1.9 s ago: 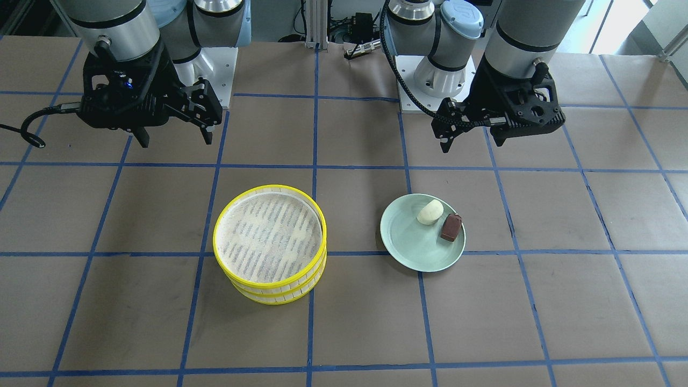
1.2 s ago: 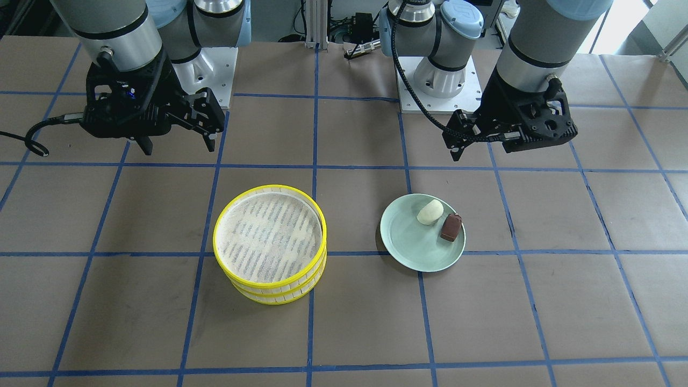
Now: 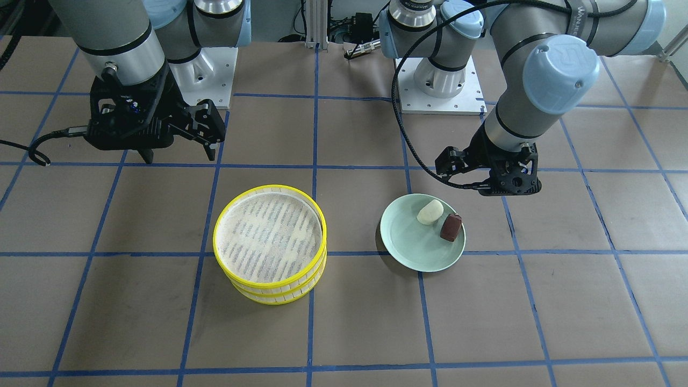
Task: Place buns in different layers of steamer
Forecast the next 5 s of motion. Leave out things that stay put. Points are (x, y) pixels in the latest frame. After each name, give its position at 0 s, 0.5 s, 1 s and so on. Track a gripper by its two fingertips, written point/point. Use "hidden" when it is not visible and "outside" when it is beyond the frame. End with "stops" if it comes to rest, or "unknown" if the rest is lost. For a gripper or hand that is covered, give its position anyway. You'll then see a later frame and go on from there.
robot's left gripper: (486, 186)/(441, 186) (465, 194)/(423, 185) (459, 208)/(422, 196) (446, 226)/(414, 214) (441, 234)/(410, 223) (437, 234)/(408, 222) (433, 235)/(403, 219) (434, 241)/(406, 223) stops
robot's right gripper: (210, 156)/(154, 159) (209, 157)/(154, 159) (209, 157)/(154, 159) (209, 157)/(154, 159) (209, 157)/(153, 159) (209, 157)/(153, 159) (209, 157)/(153, 159) (216, 170)/(163, 172) (229, 214)/(181, 216) (237, 235)/(193, 238) (239, 238)/(196, 241)

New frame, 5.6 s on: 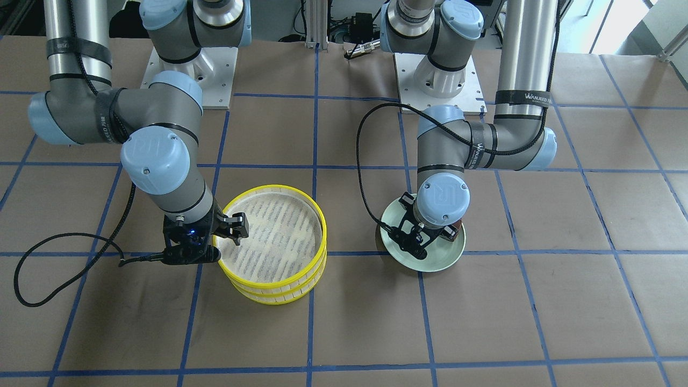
yellow-rimmed steamer layer: (270, 240) (269, 240) (269, 240) (266, 238) (264, 236) (256, 233) (193, 221) (131, 208) (99, 202) stops
robot's left gripper: (426, 242)/(406, 226) (420, 238)/(415, 235) (423, 241)/(419, 239) (431, 244)/(429, 242) (439, 237)/(436, 235) (440, 232)/(437, 230) (422, 233)/(418, 232) (361, 234)/(358, 232) (303, 247)/(300, 245) (271, 251)/(268, 249) (263, 250)/(260, 249)
robot's right gripper: (237, 239)/(201, 242) (231, 241)/(206, 243) (224, 242)/(213, 242) (220, 242)/(217, 242) (218, 242)/(214, 242) (206, 234)/(202, 234) (128, 220)/(124, 220) (50, 214)/(46, 215) stops

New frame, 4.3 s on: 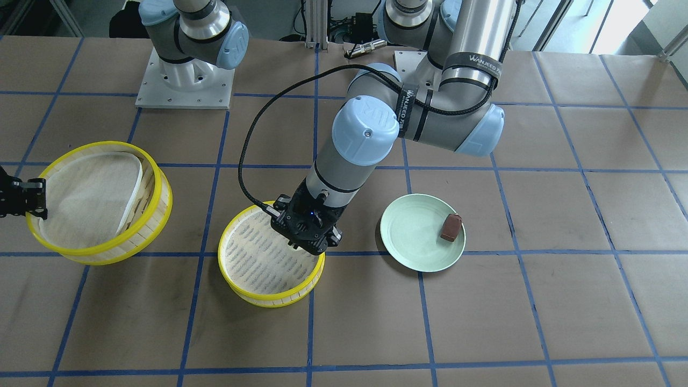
yellow-rimmed steamer layer: (99, 202) (100, 202) (100, 202) (102, 203) (119, 209) (188, 222) (247, 234) (261, 238) (270, 242) stops
robot's left gripper: (281, 251)/(278, 249) (264, 248)/(261, 246) (267, 254)/(259, 250) (306, 262)/(267, 243) (394, 242)/(346, 231) (465, 243)/(418, 230) (472, 236)/(431, 223) (463, 243)/(425, 230) (461, 250)/(423, 237) stops
robot's right gripper: (46, 214)/(41, 214) (47, 213)/(43, 214) (47, 213)/(43, 214) (47, 213)/(43, 213) (59, 213)/(54, 213) (130, 221)/(126, 221) (204, 231)/(200, 231) (219, 237)/(215, 237) stops

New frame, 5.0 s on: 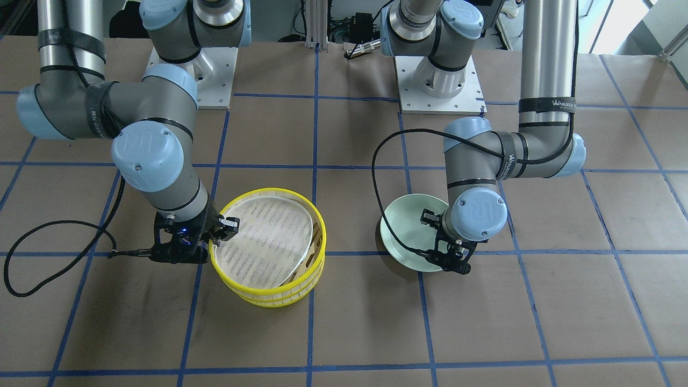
robot's left gripper: (457, 249)/(425, 238) (448, 247)/(435, 243) (448, 246)/(444, 245) (458, 245)/(453, 244) (459, 244)/(455, 243) (459, 245)/(455, 244) (456, 245)/(452, 244) (455, 246)/(451, 245) (450, 246)/(446, 244) (393, 239)/(389, 238) (311, 225)/(307, 224)
robot's right gripper: (217, 240)/(214, 240) (216, 239)/(213, 239) (217, 239)/(213, 239) (217, 239)/(213, 239) (217, 239)/(213, 239) (217, 239)/(213, 239) (219, 239)/(212, 239) (221, 240)/(208, 239) (217, 238)/(174, 238) (184, 202)/(133, 202) (156, 176)/(101, 177)

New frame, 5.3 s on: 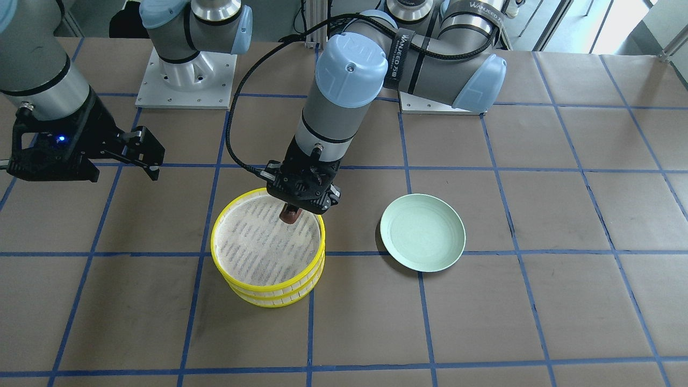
brown bun: (290, 211) (278, 227) (273, 235) (272, 239) stops
robot's left gripper: (280, 216)/(276, 214) (261, 238)/(256, 236) (272, 242)/(250, 232) (298, 233)/(251, 213) (331, 230)/(283, 214) (435, 198)/(384, 191) (496, 177)/(446, 177) (505, 176)/(456, 178) (506, 167)/(457, 168) stops
robot's right gripper: (155, 175)/(100, 176) (156, 175)/(101, 177) (155, 176)/(101, 178) (155, 176)/(101, 178) (155, 176)/(101, 178) (155, 176)/(101, 178) (156, 175)/(101, 177) (159, 173)/(105, 174) (180, 166)/(126, 165) stops

